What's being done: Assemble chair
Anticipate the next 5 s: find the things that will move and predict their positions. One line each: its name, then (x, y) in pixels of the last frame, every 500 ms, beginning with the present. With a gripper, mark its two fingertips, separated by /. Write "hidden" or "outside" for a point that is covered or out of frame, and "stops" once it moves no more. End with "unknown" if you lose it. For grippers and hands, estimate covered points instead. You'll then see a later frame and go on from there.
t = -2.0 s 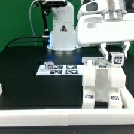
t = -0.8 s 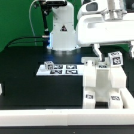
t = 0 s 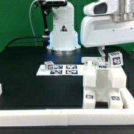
white tagged cube nut: (116, 59) (119, 58) (119, 58) (116, 59) (117, 59) (118, 59) (118, 59) (117, 59) (118, 60) (119, 60) (118, 61)
gripper: (108, 61)/(131, 58) (115, 60)/(125, 59) (114, 60)/(124, 60) (113, 60)/(122, 62) (112, 60)/(125, 64) (109, 61)/(132, 63) (106, 62)/(131, 62) (108, 62)/(125, 60) (113, 61)/(124, 61) (115, 61)/(123, 63) (116, 61)/(121, 64)

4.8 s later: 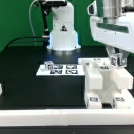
gripper: (115, 61)/(121, 64) (113, 60)/(124, 65) (106, 61)/(130, 63) (107, 63)/(128, 62) (112, 63)/(122, 63) (113, 62)/(122, 64) (116, 62)/(121, 65) (114, 61)/(126, 65) (108, 62)/(132, 64) (105, 63)/(130, 63) (112, 63)/(123, 63)

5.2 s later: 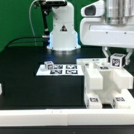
white tagged cube nut: (118, 61) (118, 61) (118, 62) (118, 62) (118, 62) (119, 62) (119, 62) stops
gripper: (113, 63)/(123, 64) (117, 62)/(122, 65) (114, 61)/(124, 66) (109, 61)/(133, 64) (108, 62)/(131, 63) (115, 62)/(126, 63) (116, 62)/(123, 64) (118, 62)/(123, 65) (109, 62)/(133, 65) (107, 63)/(133, 63) (112, 64)/(130, 64)

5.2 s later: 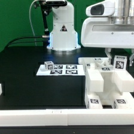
white chair assembly: (106, 84) (106, 85) (106, 84) (104, 84) stops
gripper: (115, 65)/(126, 65) (116, 64)/(125, 66) (118, 64)/(124, 67) (120, 66)/(120, 69) (121, 65)/(120, 70) (117, 61)/(118, 68) (110, 51)/(112, 55) (105, 51)/(109, 55) (91, 49)/(102, 50) (73, 49)/(84, 50) (65, 52)/(74, 52)

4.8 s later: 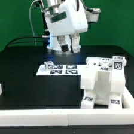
gripper: (65, 52)/(74, 52) (53, 56)/(65, 56) (45, 59)/(62, 59) (44, 58)/(62, 58) (44, 59)/(61, 59) (38, 60)/(54, 61) (41, 60)/(57, 59) (41, 59)/(57, 58) (42, 64)/(59, 63) (41, 64)/(57, 62) (38, 66)/(55, 64)

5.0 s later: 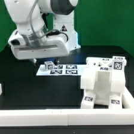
white tagged cube nut: (49, 66) (49, 66) (49, 66) (49, 65) (49, 63) (49, 62) (42, 70) (36, 78) (35, 79) (34, 79) (34, 80)
gripper: (38, 66)/(55, 64) (42, 66)/(57, 65) (43, 66)/(58, 66) (46, 66)/(55, 67) (45, 65)/(54, 65) (43, 62)/(54, 61) (38, 68)/(48, 67) (31, 78)/(41, 77) (30, 79)/(40, 78) (26, 78)/(43, 77) (21, 71)/(40, 69)

